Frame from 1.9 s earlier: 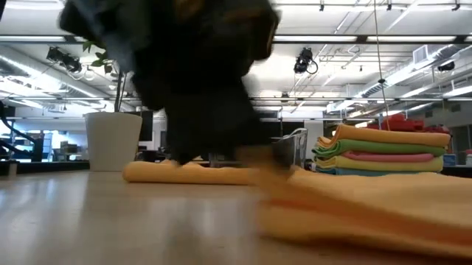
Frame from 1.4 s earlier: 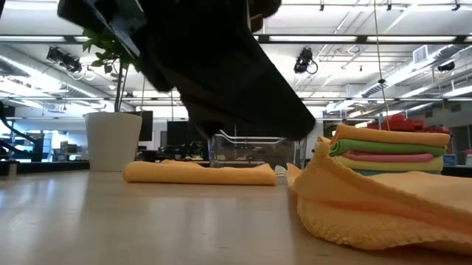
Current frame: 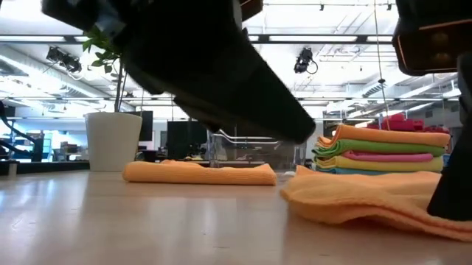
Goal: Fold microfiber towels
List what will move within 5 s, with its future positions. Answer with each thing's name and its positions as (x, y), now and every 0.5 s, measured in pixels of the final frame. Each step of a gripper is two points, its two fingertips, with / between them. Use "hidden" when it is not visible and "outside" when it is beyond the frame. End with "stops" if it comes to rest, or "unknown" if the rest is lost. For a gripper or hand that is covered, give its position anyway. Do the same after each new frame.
orange microfiber towel with white tag: (387, 199) (393, 196) (396, 195) (397, 196) (393, 195) (392, 195) (395, 196) (397, 197) (398, 197) stops
robot's left gripper: (306, 135)/(307, 134) (316, 142)/(316, 142) (343, 161)/(354, 185) (335, 181)/(350, 215) (306, 180)/(316, 203) (263, 168)/(265, 173) (244, 159)/(254, 150) (240, 173)/(266, 120) (306, 193)/(348, 138) (301, 212)/(359, 174) (343, 242)/(429, 179)
robot's right gripper: (446, 232)/(447, 232) (451, 216)/(451, 216) (458, 219)/(459, 220) (438, 217)/(438, 217) (432, 218)/(432, 219) (443, 221)/(443, 221) (457, 221)/(457, 222) outside outside outside outside

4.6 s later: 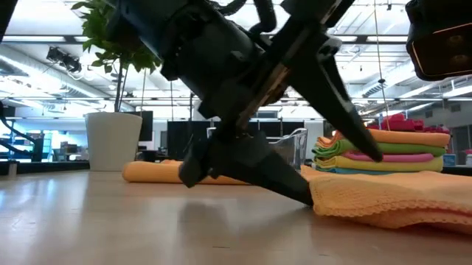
orange microfiber towel with white tag: (398, 197) (402, 194) (400, 197) (400, 197) (402, 195) (404, 189) (401, 191) (394, 201) (391, 202) (391, 202) (396, 171)
robot's left gripper: (309, 220)/(368, 182) (343, 248)/(432, 181) (319, 235)/(386, 181) (305, 200)/(349, 170) (355, 218)/(413, 174) (363, 228)/(413, 186) (379, 217)/(386, 211) outside outside outside outside

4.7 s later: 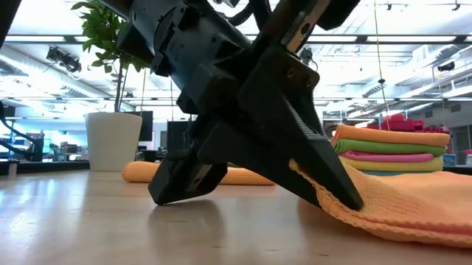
orange microfiber towel with white tag: (391, 202) (400, 150) (408, 160) (392, 174) (384, 182) (380, 189) (376, 195) stops
robot's left gripper: outside/(320, 264) outside outside (379, 59)/(380, 57) (317, 134)/(318, 132) (316, 139)/(328, 128) (238, 124)/(284, 92) (298, 142)/(318, 125) (300, 156)/(305, 153) (307, 154)/(311, 151) (309, 152)/(310, 151)
robot's right gripper: outside outside outside (457, 154)/(456, 155) (468, 161)/(464, 165) outside outside (424, 133)/(424, 134) (429, 136)/(429, 137) outside outside

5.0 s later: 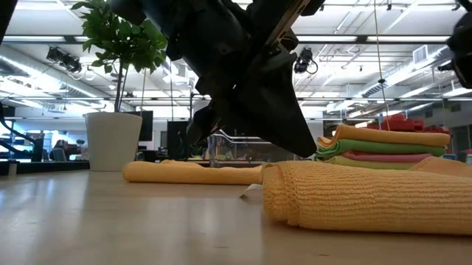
orange microfiber towel with white tag: (376, 195) (376, 195) (378, 196) (385, 198) (392, 200) (391, 198) (387, 194) (387, 194) (386, 194) (382, 192) (315, 120)
robot's left gripper: (309, 152)/(310, 151) (309, 151)/(313, 149) (309, 151)/(313, 149) (310, 150)/(313, 148) (311, 150)/(312, 149) (312, 170)/(313, 170) (310, 126)/(313, 123) (271, 137)/(297, 115) (277, 197)/(327, 171) (300, 216)/(327, 205) (288, 103)/(289, 102)
robot's right gripper: outside outside outside outside outside outside outside outside outside outside (396, 87)/(397, 88)

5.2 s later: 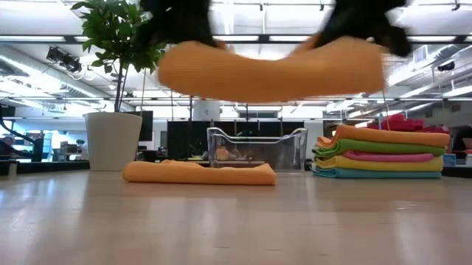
orange microfiber towel with white tag: (271, 72) (214, 135) (208, 154) (211, 160) (214, 161) (214, 161) (214, 161) (214, 161) (214, 161) (211, 159) (205, 154)
robot's left gripper: (228, 70)/(229, 70) (179, 117)/(180, 117) (169, 152)/(171, 153) (161, 130)/(171, 133) (149, 135)/(165, 120) (141, 165)/(158, 153) (128, 168)/(144, 159) (148, 144)/(163, 130) (153, 159)/(170, 145) (154, 167)/(169, 155) (160, 169)/(168, 163)
robot's right gripper: (320, 57)/(321, 57) (260, 105)/(260, 106) (252, 150)/(253, 150) (257, 129)/(265, 134) (268, 117)/(292, 131) (259, 138)/(283, 151) (261, 141)/(283, 153) (261, 141)/(284, 154) (266, 147)/(289, 159) (267, 146)/(285, 157) (268, 147)/(270, 149)

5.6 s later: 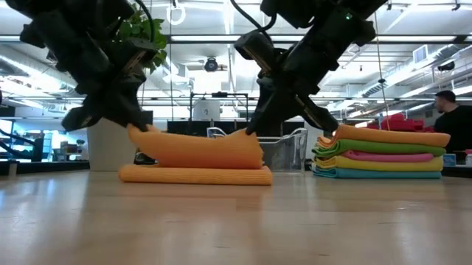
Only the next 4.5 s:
orange microfiber towel with white tag: (199, 149) (199, 154) (198, 158) (197, 158) (200, 158) (230, 141) (321, 81) (351, 95) (375, 109) (378, 123)
folded orange microfiber towel: (195, 175) (195, 175) (195, 175) (195, 175) (199, 175) (231, 158) (322, 97) (353, 110) (378, 122) (380, 133)
robot's left gripper: (150, 131)/(151, 130) (142, 151)/(144, 149) (129, 151)/(147, 138) (138, 163)/(163, 149) (156, 180)/(175, 170) (196, 160)/(198, 158) (291, 70)/(292, 69) (343, 96)/(344, 94) (335, 108)/(336, 106) (329, 122)/(337, 115)
robot's right gripper: (250, 131)/(251, 131) (263, 137)/(265, 138) (253, 126)/(271, 139) (248, 142)/(277, 164) (232, 163)/(253, 180) (253, 134)/(254, 135) (333, 81)/(334, 82) (378, 104)/(378, 104) (384, 111)/(385, 111) (392, 133)/(392, 133)

